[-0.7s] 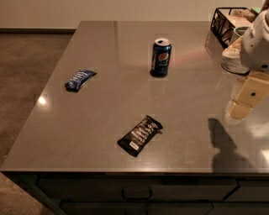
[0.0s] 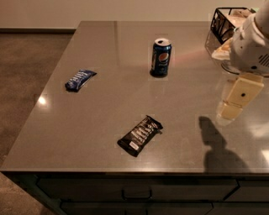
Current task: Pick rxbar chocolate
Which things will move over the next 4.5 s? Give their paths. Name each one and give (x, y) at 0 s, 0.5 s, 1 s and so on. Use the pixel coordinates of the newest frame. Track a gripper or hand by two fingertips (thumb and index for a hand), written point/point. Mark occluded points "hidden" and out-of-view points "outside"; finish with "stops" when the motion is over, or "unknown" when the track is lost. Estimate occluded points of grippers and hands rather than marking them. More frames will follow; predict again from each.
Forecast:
black chocolate RXBAR: (140, 136) (140, 136) (140, 136) (140, 136) (140, 136) (139, 134) (140, 130) (149, 129) (153, 121) (154, 105)
robot gripper: (222, 123)/(213, 56) (204, 129)/(191, 67) (186, 136)/(170, 77) (171, 143)/(151, 87) (161, 150)/(137, 96) (150, 143)/(134, 108) (146, 133)/(139, 115) (154, 124)/(150, 116) (158, 112)/(154, 108) (160, 96)/(156, 92)
human hand: outside outside outside outside outside outside outside (18, 29)/(23, 32) (32, 40)/(34, 46) (43, 72)/(41, 79)

